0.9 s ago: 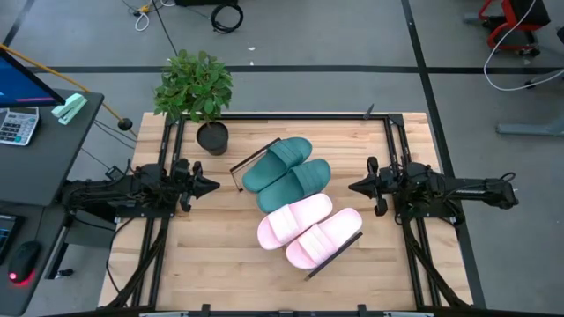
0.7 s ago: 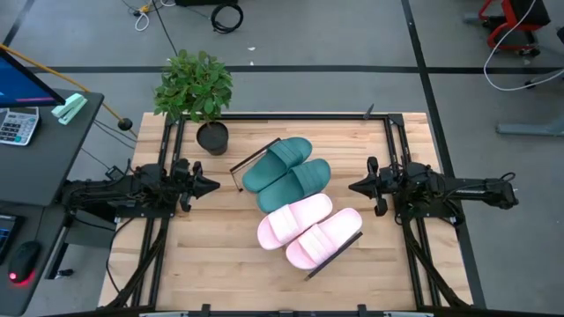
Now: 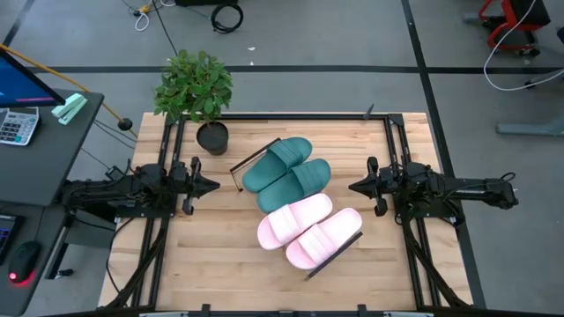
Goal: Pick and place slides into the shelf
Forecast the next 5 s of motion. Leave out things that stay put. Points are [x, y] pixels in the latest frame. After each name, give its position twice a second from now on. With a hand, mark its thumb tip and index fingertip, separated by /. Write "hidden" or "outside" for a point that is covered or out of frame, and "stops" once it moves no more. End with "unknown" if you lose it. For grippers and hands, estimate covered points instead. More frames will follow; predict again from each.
human hand: outside outside outside outside outside outside [1, 310]/[14, 298] [3, 267]/[26, 249] [5, 259]/[22, 240] [2, 263]/[17, 247] [2, 263]/[18, 247]

